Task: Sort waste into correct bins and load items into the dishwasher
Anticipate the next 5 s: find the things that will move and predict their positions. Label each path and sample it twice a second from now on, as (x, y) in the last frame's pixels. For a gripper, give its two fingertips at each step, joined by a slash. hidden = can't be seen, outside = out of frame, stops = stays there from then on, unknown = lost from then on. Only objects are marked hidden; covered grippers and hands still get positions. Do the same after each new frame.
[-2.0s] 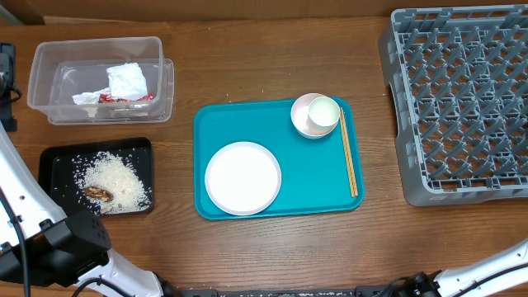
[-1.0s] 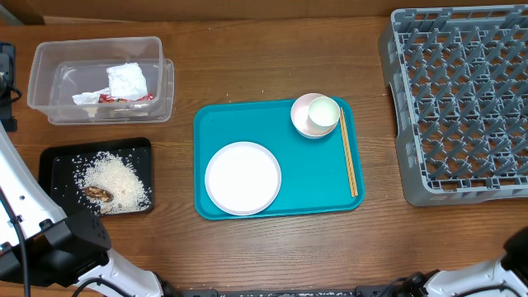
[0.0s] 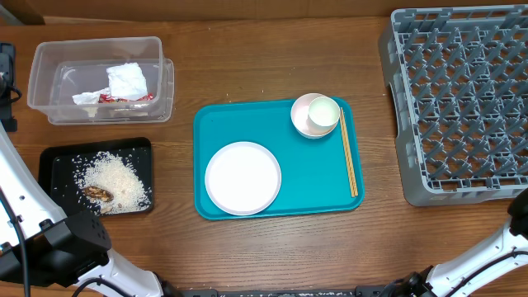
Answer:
small white cup: (323, 114) (323, 114) (323, 114) (323, 114) (323, 114) (323, 115) (331, 106) (340, 95) (436, 44) (507, 8) hidden
robot's right gripper: outside outside (526, 55)/outside (367, 73)/(399, 94) (293, 108)/(330, 111) (299, 112)/(316, 113) (304, 112)/(314, 113) (318, 96)/(318, 96) (424, 28)/(424, 28) outside outside

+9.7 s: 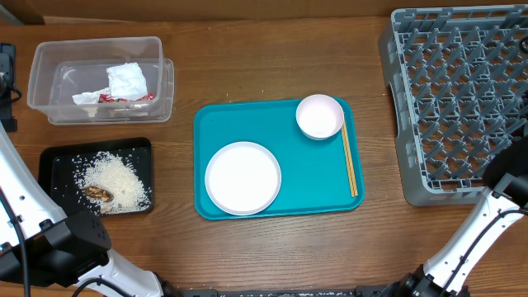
pink bowl: (319, 117) (319, 117) (319, 117) (319, 117) (320, 117) (321, 116) (346, 90) (472, 27) (497, 34) (504, 45) (510, 64)
robot's right gripper: outside outside (377, 46)/(405, 61) (297, 99)/(321, 100) (281, 128)/(305, 124) (304, 130)/(307, 129) (324, 81)/(325, 81) outside (513, 20)/(513, 20) (519, 37)/(519, 37) outside

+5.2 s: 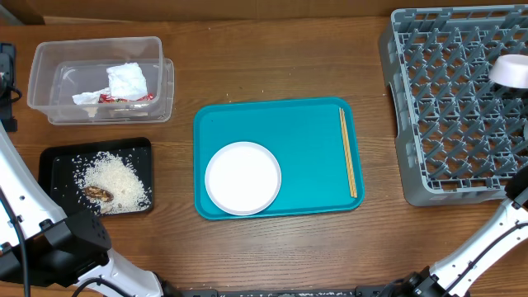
robot's right gripper: outside outside (518, 53)/(518, 53) outside (525, 77)/(525, 77) (392, 68)/(419, 86) (318, 117)/(355, 119) (317, 122)/(337, 120) (320, 126)/(339, 124) (323, 133)/(342, 130) (325, 143)/(345, 140)

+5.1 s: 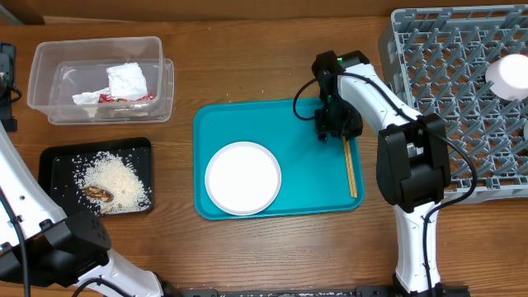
wooden chopstick: (346, 153) (346, 153) (345, 153) (338, 154) (343, 149) (387, 109) (426, 95) (418, 103) (416, 104) hidden hidden
robot's right gripper: (326, 143)/(346, 140) (324, 138)/(344, 136) (324, 137)/(344, 134) (325, 139)/(343, 136) (336, 144)/(336, 144) (397, 78)/(397, 78) (431, 67)/(431, 67) (408, 62)/(446, 62) (376, 75)/(398, 79) (334, 106)/(356, 106) (336, 136)/(357, 137)

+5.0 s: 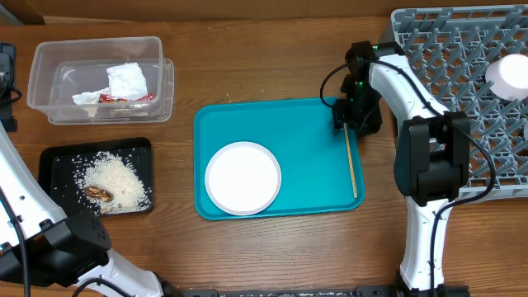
wooden chopstick: (350, 153) (350, 153) (348, 153) (351, 149) (374, 125) (396, 100) (432, 88) (419, 95) (414, 98) stops
robot's right gripper: (336, 136)/(357, 137) (348, 136)/(368, 138) (326, 130)/(346, 130) (328, 136)/(346, 136) (334, 136)/(337, 136) (364, 87)/(364, 87) (448, 50)/(448, 50) (424, 53)/(435, 53) (400, 65)/(423, 70) (307, 110)/(339, 113) (262, 158)/(293, 152)

